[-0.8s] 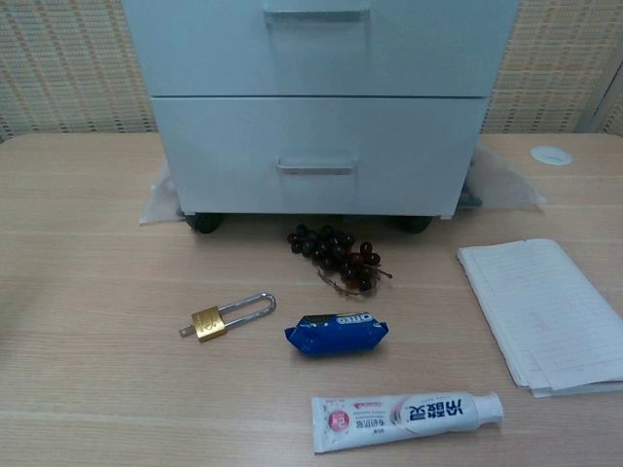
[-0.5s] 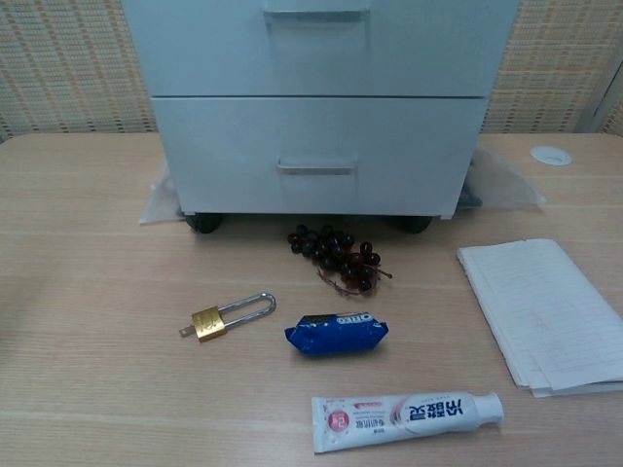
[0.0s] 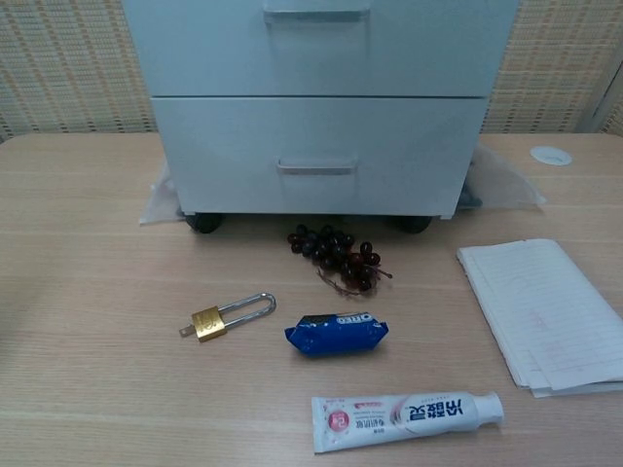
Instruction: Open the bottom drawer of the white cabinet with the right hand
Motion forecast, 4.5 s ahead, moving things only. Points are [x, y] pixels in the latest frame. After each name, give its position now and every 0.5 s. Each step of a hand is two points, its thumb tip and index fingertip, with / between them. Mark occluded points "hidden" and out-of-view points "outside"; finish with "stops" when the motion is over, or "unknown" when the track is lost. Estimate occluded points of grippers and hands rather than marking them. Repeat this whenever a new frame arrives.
white drawer with handle: [318, 155] [318, 155] [318, 155] [318, 155] [318, 155] [318, 163] [317, 171] [316, 181] [315, 192] [314, 199]
right robot hand: outside outside [463, 174]/[409, 133] [401, 184]/[358, 153] [376, 194]/[338, 165] [381, 211]/[339, 181] [387, 228]/[341, 197] [392, 248]/[340, 215] [394, 270]/[337, 236] [397, 284]/[329, 246]

